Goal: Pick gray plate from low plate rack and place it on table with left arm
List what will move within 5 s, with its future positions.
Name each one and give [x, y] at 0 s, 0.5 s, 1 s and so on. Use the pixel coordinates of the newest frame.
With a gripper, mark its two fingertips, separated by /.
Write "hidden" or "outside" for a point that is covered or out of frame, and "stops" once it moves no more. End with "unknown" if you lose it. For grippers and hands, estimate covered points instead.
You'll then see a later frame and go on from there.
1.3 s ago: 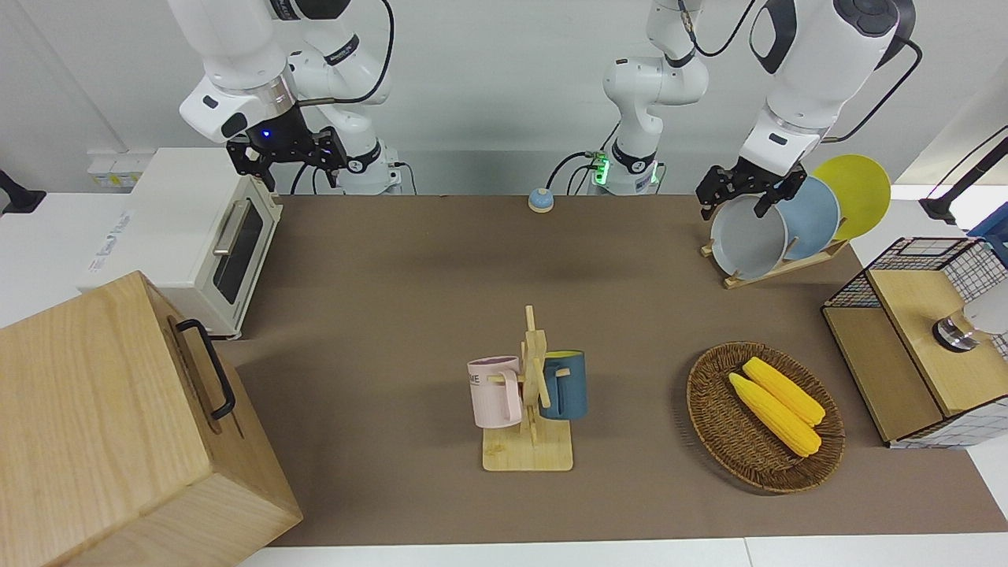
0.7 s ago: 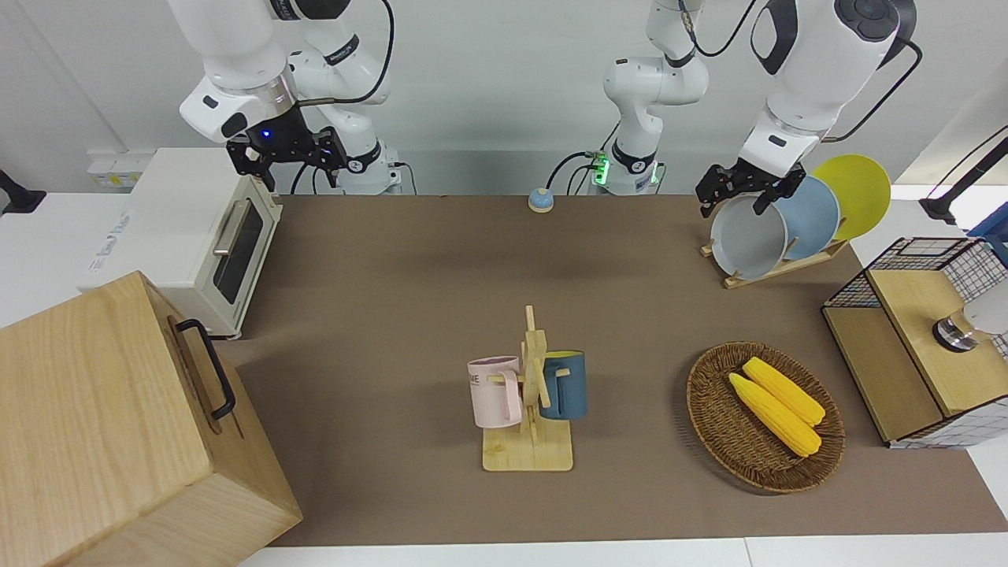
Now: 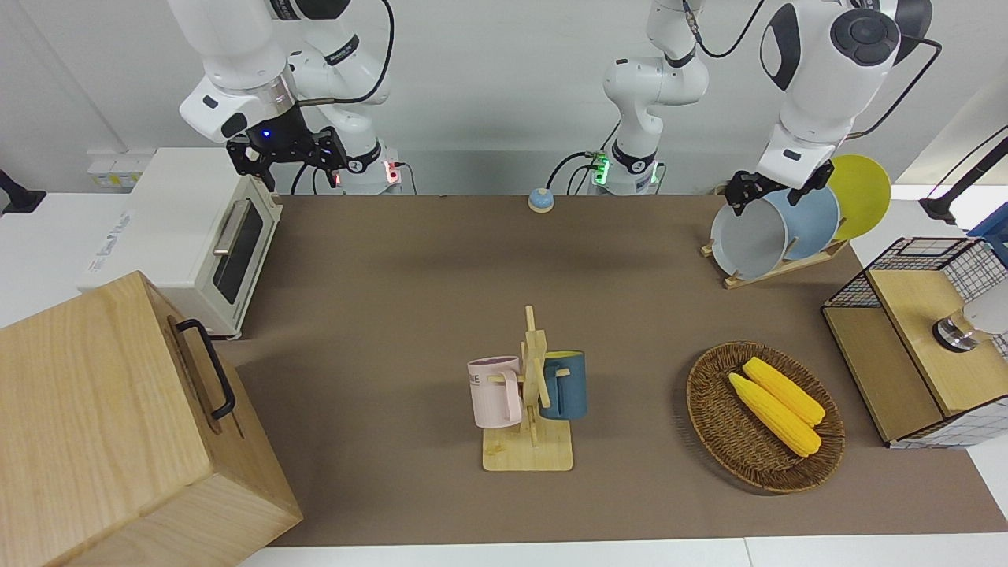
gray plate: [748, 238] [748, 238] [748, 238] [748, 238] [748, 238] [748, 237] [749, 236] [759, 230] [769, 221] [780, 191] [752, 185]
robot's left gripper: [739, 211]/[789, 201] [777, 205]/[825, 194] [773, 218]/[817, 208] [757, 226]/[798, 218] [754, 227]/[786, 221] [764, 226]/[768, 226] [764, 226]/[768, 226] [775, 222]/[779, 221] [797, 192]/[801, 191] [810, 163]/[814, 162] [766, 172]/[770, 171]

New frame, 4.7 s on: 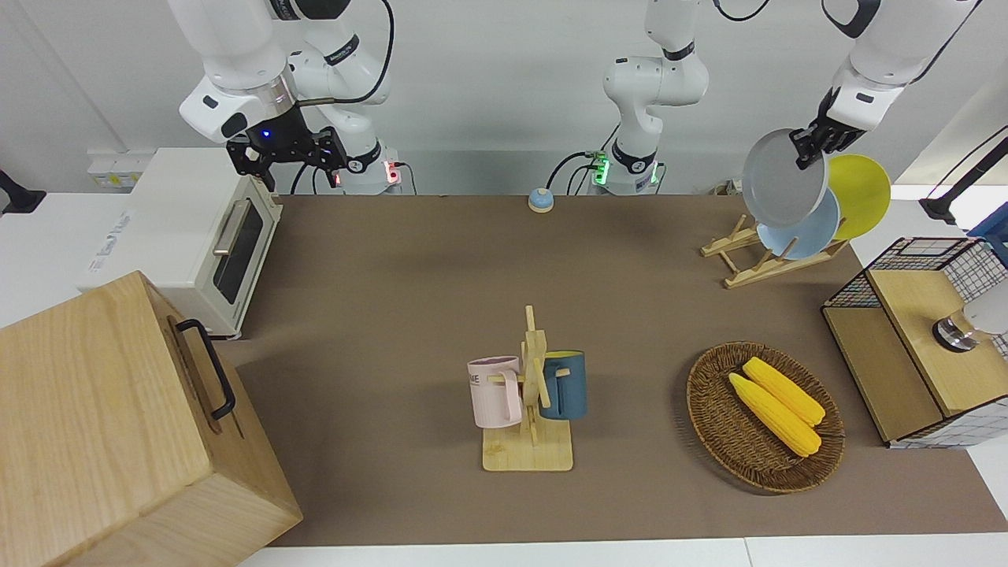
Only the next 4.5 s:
gray plate: [784, 178] [736, 188] [710, 198] [662, 239] [652, 255] [641, 270] [639, 279] stops
robot's left gripper: [803, 164]/[807, 163] [743, 177]/[746, 176] [697, 191]/[701, 190] [678, 228]/[681, 227] [658, 245]/[662, 245] [646, 249]/[666, 244] [642, 249]/[680, 240] [655, 240]/[695, 231] [681, 220]/[724, 211] [688, 217]/[733, 208]

